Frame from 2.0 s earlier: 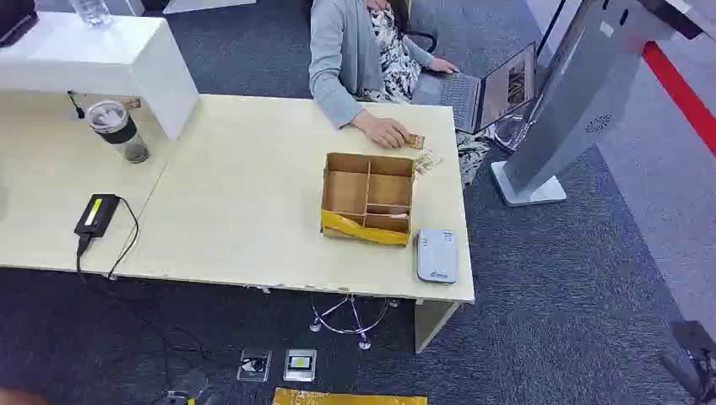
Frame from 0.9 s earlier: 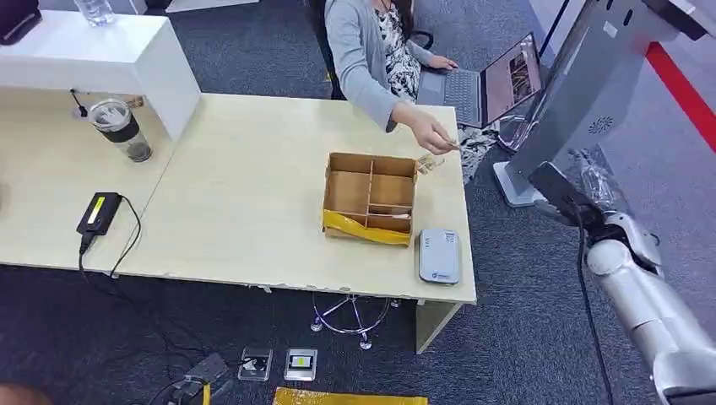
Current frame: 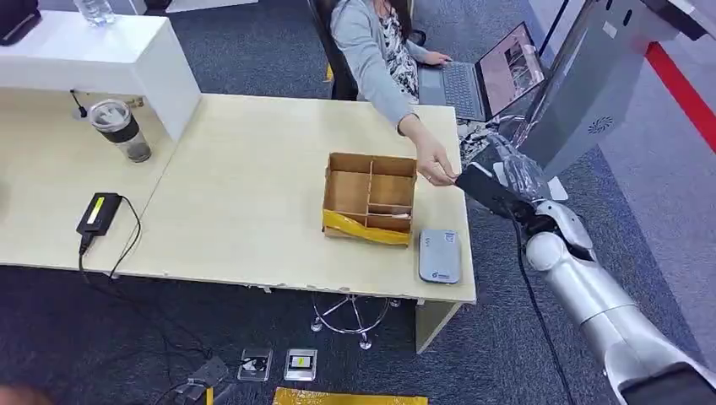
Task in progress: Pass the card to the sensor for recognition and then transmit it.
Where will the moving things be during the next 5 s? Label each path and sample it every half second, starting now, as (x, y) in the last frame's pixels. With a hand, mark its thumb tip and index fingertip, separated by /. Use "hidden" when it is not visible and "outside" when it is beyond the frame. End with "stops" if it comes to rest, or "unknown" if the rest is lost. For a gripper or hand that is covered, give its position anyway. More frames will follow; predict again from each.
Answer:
orange-yellow card: (460, 177) hidden hidden hidden (459, 206) hidden hidden (444, 234) (452, 237) (472, 231) (493, 195)
right robot hand: (474, 185)/(488, 134) (469, 178)/(480, 141) (466, 177)/(473, 153) (463, 186)/(471, 168) (454, 209)/(459, 195) (446, 223)/(449, 210) (446, 229)/(451, 216) (450, 230)/(456, 218) (458, 234)/(466, 218) (476, 228)/(483, 213) (495, 187)/(497, 169)
human hand on the left: (455, 176)/(452, 182) (455, 165)/(451, 174) (445, 170)/(444, 178) (463, 104)/(470, 116) (449, 90)/(454, 102) (436, 139)/(438, 155) (441, 143)/(440, 155) (434, 137)/(440, 157) (433, 138)/(431, 155) stops
human hand on the right: (442, 63)/(451, 60) (442, 64)/(451, 60) (443, 64)/(452, 61) (446, 67)/(455, 64) (452, 72)/(460, 71) stops

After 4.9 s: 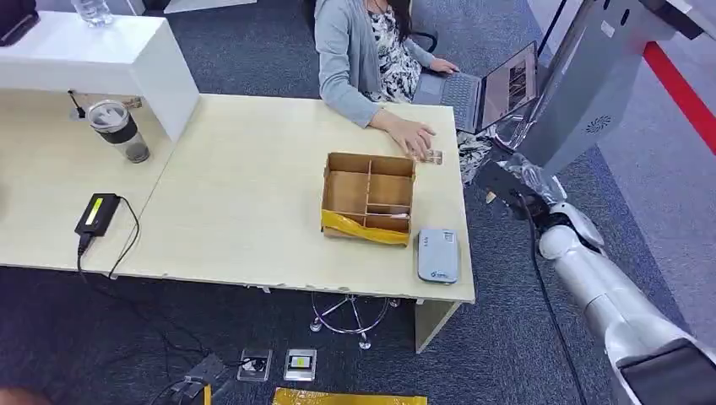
orange-yellow card: (493, 195) hidden hidden hidden hidden (429, 129) (399, 133) stops
right robot hand: (498, 191)/(499, 175) (478, 156)/(484, 135) (454, 149)/(462, 130) (441, 153)/(449, 134) (430, 158)/(441, 132) (421, 163)/(440, 115) (424, 165)/(443, 118) (422, 177)/(444, 134) (414, 196)/(437, 148) (411, 206)/(429, 147) (402, 220)/(418, 158)
left robot hand: (232, 382)/(211, 369) (239, 368)/(220, 357) (243, 367)/(223, 355) (274, 349)/(252, 339) (289, 330)/(267, 323) (296, 319)/(274, 312) (294, 317)/(271, 310) (292, 315)/(270, 308) (291, 322)/(270, 315) stops
human hand on the left: (435, 133)/(431, 151) (435, 134)/(433, 149) (432, 130)/(434, 151) (427, 147)/(423, 164) (423, 154)/(416, 162) (416, 124)/(412, 133) (399, 103)/(406, 116) (416, 89)/(418, 100) stops

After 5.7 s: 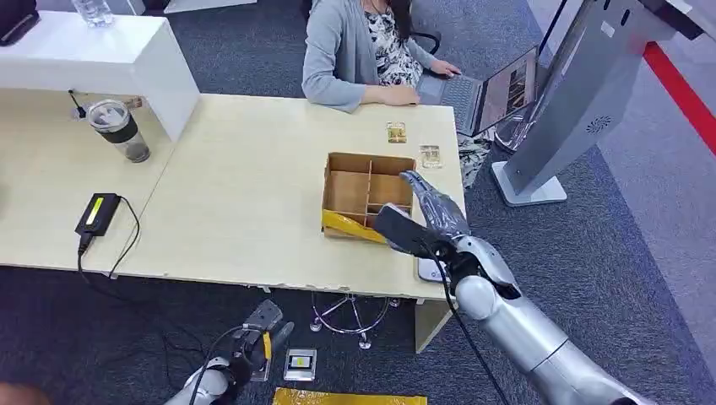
right robot hand: (390, 239)/(402, 173) (384, 229)/(394, 164) (381, 232)/(388, 178) (378, 233)/(386, 182) (376, 230)/(379, 179) (375, 230)/(376, 181) (377, 232)/(378, 184) (378, 232)/(380, 186) (379, 230)/(380, 196) (380, 228)/(381, 214) (380, 227)/(381, 211)
left robot hand: (292, 323)/(271, 315) (295, 323)/(273, 315) (299, 323)/(276, 314) (300, 323)/(279, 314) (304, 327)/(283, 317) (306, 327)/(285, 317) (307, 328)/(286, 318) (309, 328)/(287, 318) stops

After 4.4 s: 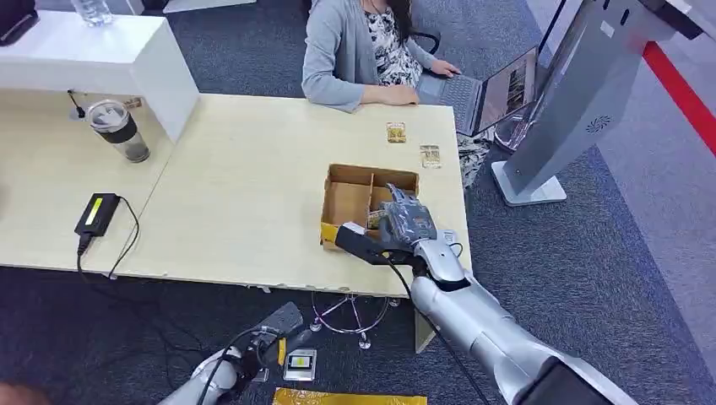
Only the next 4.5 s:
green patterned card: (379, 219) (379, 219) (376, 197) (369, 136) (351, 145) (349, 145) (349, 146) (360, 147) (371, 148) (379, 149)
right robot hand: (380, 228)/(381, 214) (380, 228)/(381, 214) (379, 205)/(378, 188) (374, 144)/(369, 125) (356, 154)/(351, 135) (354, 154)/(349, 134) (366, 154)/(364, 131) (441, 143)/(447, 120) (516, 133)/(531, 109) (576, 125)/(599, 100)
left robot hand: (311, 330)/(290, 320) (312, 331)/(291, 320) (313, 332)/(292, 322) (316, 333)/(294, 323) (317, 333)/(296, 322) (319, 332)/(298, 321) (318, 333)/(297, 322) (317, 339)/(296, 328) (315, 345)/(294, 333) (313, 350)/(293, 338)
human hand on the left: (416, 91)/(418, 101) (416, 91)/(418, 101) (416, 91)/(418, 101) outside outside (359, 119)/(338, 152) (359, 131)/(343, 154) (385, 134)/(374, 155) (412, 138)/(406, 155) (433, 141)/(431, 156)

